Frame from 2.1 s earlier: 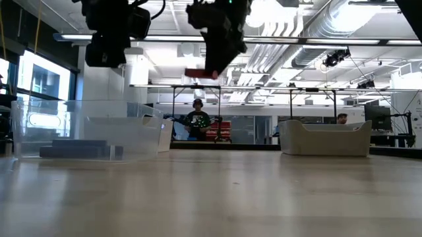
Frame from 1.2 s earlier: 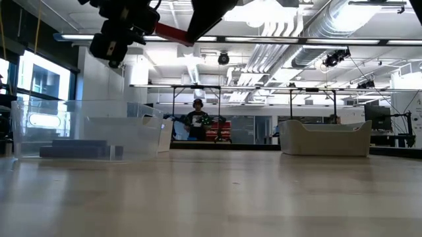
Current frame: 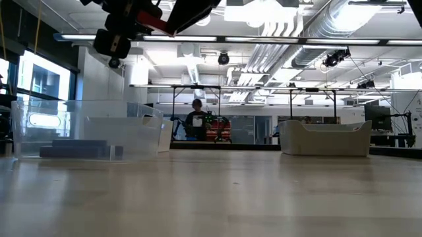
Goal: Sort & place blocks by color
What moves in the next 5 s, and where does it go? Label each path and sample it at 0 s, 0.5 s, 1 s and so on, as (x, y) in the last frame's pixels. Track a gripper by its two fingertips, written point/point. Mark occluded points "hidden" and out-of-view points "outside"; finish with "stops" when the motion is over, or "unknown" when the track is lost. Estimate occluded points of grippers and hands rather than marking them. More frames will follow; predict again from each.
red block: (156, 24) (160, 28) (160, 38) (155, 60) (146, 85) (140, 99) hidden hidden hidden hidden hidden
robot's left gripper: (149, 33)/(155, 18) (156, 29)/(158, 24) (158, 35)/(159, 30) (155, 65)/(156, 62) (144, 86)/(145, 85) (136, 111)/(137, 111) (133, 129)/(134, 130) (134, 129)/(136, 130) (131, 125)/(133, 126) (132, 92)/(136, 89) (119, 66)/(124, 59)
robot's right gripper: (168, 32)/(170, 34) (171, 35)/(172, 36) (176, 41)/(181, 44) (178, 45)/(190, 49) (178, 48)/(194, 54) (181, 53)/(197, 58) (181, 54)/(198, 60) (181, 54)/(198, 60) (181, 54)/(198, 60) (181, 56)/(196, 61) (180, 57)/(195, 63)

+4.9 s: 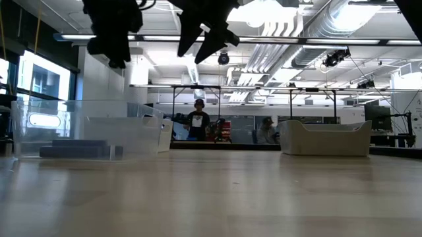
robot's left gripper: (125, 69)/(129, 64) (91, 52)/(95, 43) (50, 30)/(47, 15) outside outside outside outside outside outside outside outside
robot's right gripper: (180, 57)/(195, 63) (179, 56)/(193, 63) (186, 61)/(198, 66) (188, 61)/(198, 67) (188, 62)/(198, 67) (187, 61)/(199, 68) stops

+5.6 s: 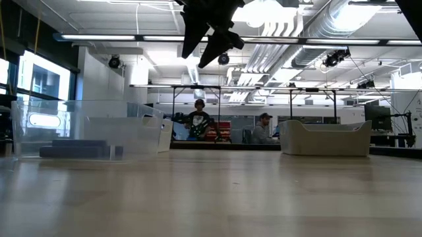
green block: hidden hidden hidden hidden hidden hidden hidden hidden (88, 19) (134, 19) (149, 3)
robot's left gripper: outside outside outside outside outside outside outside outside (92, 35)/(86, 21) (139, 31)/(137, 24) (153, 10)/(154, 4)
robot's right gripper: (185, 59)/(200, 67) (185, 59)/(200, 67) (185, 59)/(200, 67) (186, 59)/(200, 68) (187, 59)/(202, 67) (189, 60)/(204, 68) (189, 60)/(203, 68) (179, 47)/(194, 63) (162, 29)/(178, 51) outside/(165, 28) outside/(164, 16)

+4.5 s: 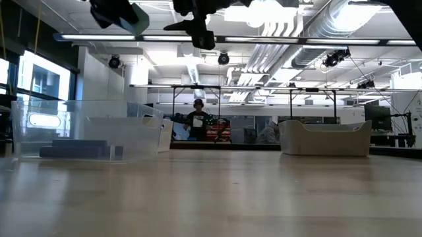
green block: (134, 19) (149, 3) (158, 1) (164, 2) (169, 2) (170, 2) (170, 3) (170, 3) (170, 9) (184, 27) (221, 61)
robot's left gripper: (139, 31)/(137, 24) (153, 10)/(154, 4) (163, 4)/outside (167, 5)/(170, 1) (174, 10)/(177, 6) (173, 11)/(177, 8) (173, 11)/(176, 9) (173, 12)/(176, 10) (173, 11)/(177, 8) (168, 12)/(173, 11) (162, 26)/(166, 26)
robot's right gripper: outside/(165, 28) outside/(164, 16) outside/(166, 13) outside/(168, 14) outside/(166, 10) outside/(166, 7) outside/(166, 9) outside/(165, 8) outside/(163, 11) (170, 31)/(173, 42) (205, 80)/(212, 85)

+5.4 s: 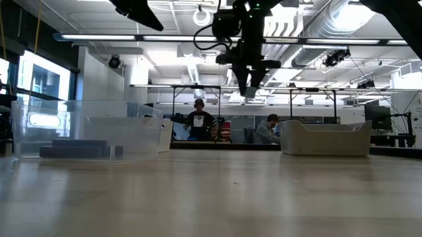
green block: (251, 88) (272, 89) (298, 104) (308, 117) hidden hidden hidden hidden hidden hidden hidden
robot's left gripper: (160, 30)/(163, 30) (160, 31)/(162, 31) (160, 31)/(162, 31) (160, 32)/(163, 31) (160, 32)/(163, 30) (160, 21)/(162, 13) (141, 1)/outside (121, 23)/(118, 8) (107, 34)/(102, 19) (108, 55)/(102, 43) (106, 70)/(100, 58)
robot's right gripper: (242, 95)/(249, 95) (270, 94)/(277, 91) (296, 113)/(301, 109) (310, 126)/(313, 122) (307, 129)/(312, 124) (299, 117)/(306, 111) (249, 78)/(261, 78) (207, 27)/(219, 34) (202, 17)/(213, 26) (214, 9)/(225, 17) outside

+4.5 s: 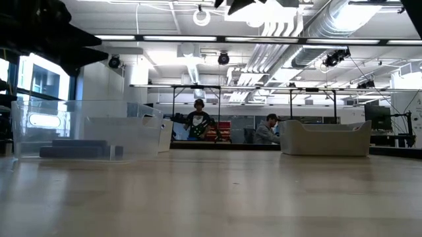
robot's left gripper: (108, 55)/(102, 43) (106, 70)/(100, 58) (109, 72)/(106, 64) stops
robot's right gripper: (214, 9)/(225, 17) outside outside outside/(307, 13) (322, 9)/(318, 27) (329, 29)/(322, 47) (329, 57)/(321, 75) (336, 52)/(327, 69) (337, 59)/(328, 76) stops

